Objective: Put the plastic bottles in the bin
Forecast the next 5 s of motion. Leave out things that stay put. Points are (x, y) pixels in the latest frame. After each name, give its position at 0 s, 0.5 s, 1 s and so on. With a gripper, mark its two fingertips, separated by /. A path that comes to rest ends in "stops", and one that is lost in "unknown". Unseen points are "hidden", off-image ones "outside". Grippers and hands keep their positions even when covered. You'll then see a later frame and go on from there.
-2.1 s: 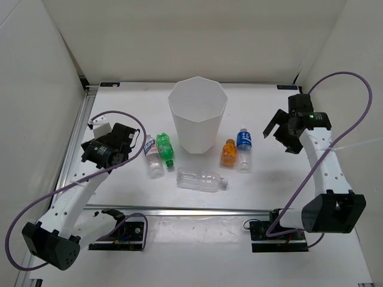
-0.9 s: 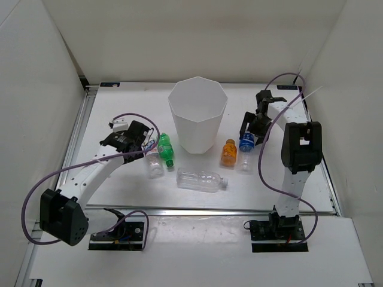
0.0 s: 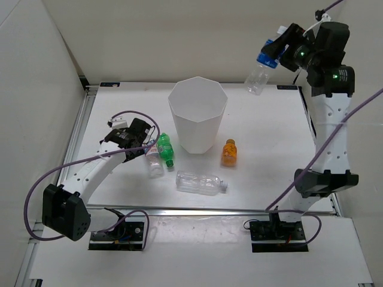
blue-label water bottle: (266, 62) (215, 80) (193, 120) stops
orange juice bottle: (229, 153) (229, 153) (229, 153) (229, 153) (230, 153) (235, 147) (241, 68) (200, 103) (198, 115) (201, 119) (201, 119)
clear bottle with white label: (153, 157) (153, 157) (153, 157) (153, 157) (153, 157) (153, 157) (153, 157) (153, 157) (152, 157) (149, 158) (156, 130)
robot's left gripper: (111, 161)/(131, 154) (112, 157)/(132, 150) (119, 156)/(138, 148) (122, 156)/(141, 148) (120, 160)/(139, 152) (116, 166)/(135, 156) (113, 166)/(132, 155) (122, 155)/(140, 146) (135, 153)/(153, 145) (140, 162)/(157, 156) (131, 127)/(143, 120)
robot's right gripper: (262, 49)/(274, 57) (207, 64)/(223, 69) (244, 65)/(262, 73) (239, 131)/(255, 143) (225, 145)/(240, 154) (228, 145)/(239, 152) (234, 55)/(244, 62) (203, 74)/(215, 85) (226, 57)/(238, 67) (231, 62)/(242, 72) (233, 67)/(244, 78)

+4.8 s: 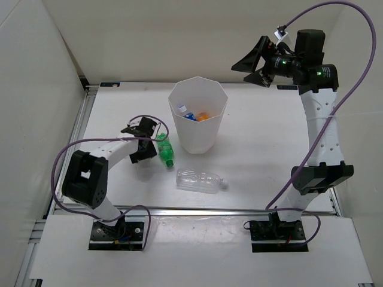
clear bottle with white label: (144, 159) (172, 91) (202, 57) hidden hidden hidden hidden hidden hidden hidden hidden
green soda bottle: (165, 149) (162, 151) (159, 151) (156, 152) (154, 146) (158, 102) (162, 57) (183, 77) (200, 115) stops
robot's left gripper: (137, 161)/(149, 157) (132, 71)/(145, 62) (198, 82)/(217, 80) (135, 95)/(156, 86) (146, 148)/(163, 141) (151, 155)/(162, 150) (145, 65)/(157, 58) (190, 73)/(210, 71) (118, 87)/(140, 78) (109, 142)/(129, 132) (109, 150)/(129, 141)
robot's right gripper: (232, 67)/(244, 78) (233, 67)/(244, 78) (234, 72)/(245, 84) (238, 74)/(249, 85) (238, 74)/(249, 85) (239, 74)/(250, 85) (240, 77)/(252, 89) (242, 77)/(253, 88) (212, 103)/(230, 100) (201, 188)/(212, 167) (193, 189)/(201, 170)

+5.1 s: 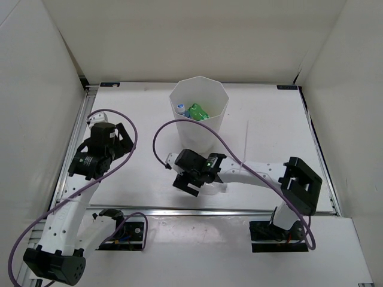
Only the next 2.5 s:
large clear unlabelled bottle: (202, 183) (200, 183) (176, 158) (200, 87) (202, 105) (208, 109)
robot's left gripper: (110, 152)/(130, 143) (109, 156)/(130, 147) (106, 158)/(126, 148) (104, 157)/(124, 147) (101, 154)/(122, 143) (89, 171)/(107, 158)
robot's right gripper: (191, 189)/(199, 170) (192, 188)/(198, 177) (165, 168)/(172, 156) (192, 81)/(205, 73) (192, 82)/(214, 75) (222, 96)/(243, 96)

